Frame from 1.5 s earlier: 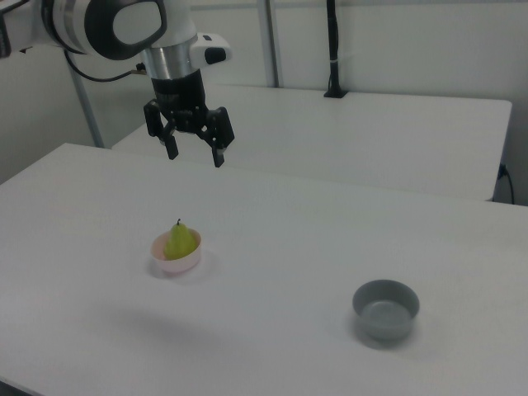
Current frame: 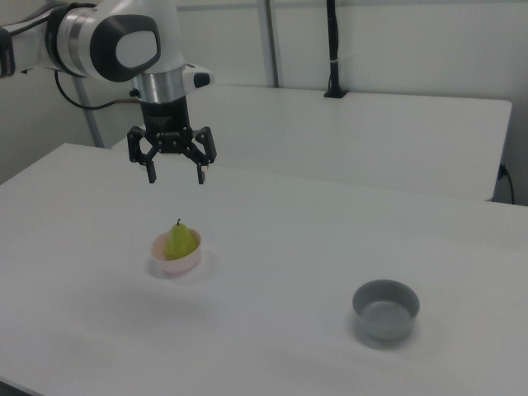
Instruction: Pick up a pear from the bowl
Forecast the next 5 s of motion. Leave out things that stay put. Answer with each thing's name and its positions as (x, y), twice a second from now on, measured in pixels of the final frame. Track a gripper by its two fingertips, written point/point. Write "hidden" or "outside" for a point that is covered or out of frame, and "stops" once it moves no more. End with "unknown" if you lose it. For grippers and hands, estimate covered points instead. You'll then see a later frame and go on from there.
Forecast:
green pear: (180, 243) (180, 243) (180, 243) (179, 242) (176, 231) (173, 218) (173, 192) (182, 177) (213, 188) (237, 220) (261, 253)
gripper: (201, 182)/(156, 182) (193, 202)/(154, 200) (195, 227)/(160, 224) (195, 239)/(162, 236) (189, 243)/(167, 241) (183, 214)/(161, 212) (174, 178)/(150, 174) (193, 175)/(167, 171) (227, 186)/(199, 184) (269, 226)/(242, 223) (286, 263)/(261, 258)

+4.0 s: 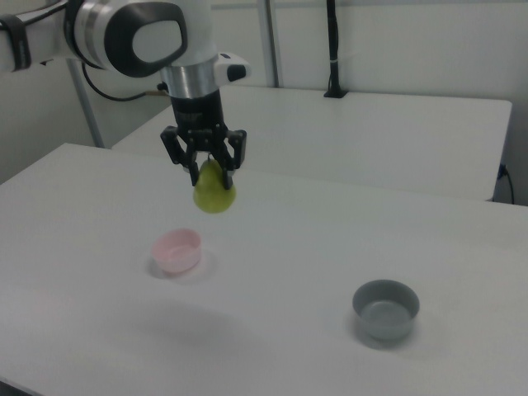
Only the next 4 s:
green pear: (214, 188) (237, 221) (261, 254) (277, 277) (278, 279) stops
gripper: (229, 187)/(200, 185) (270, 227)/(243, 224) (286, 263)/(261, 258) (289, 281)/(266, 275) (297, 276)/(259, 267) (278, 250)/(238, 240) (239, 209)/(203, 193) (196, 177)/(165, 160) (203, 161)/(163, 153)

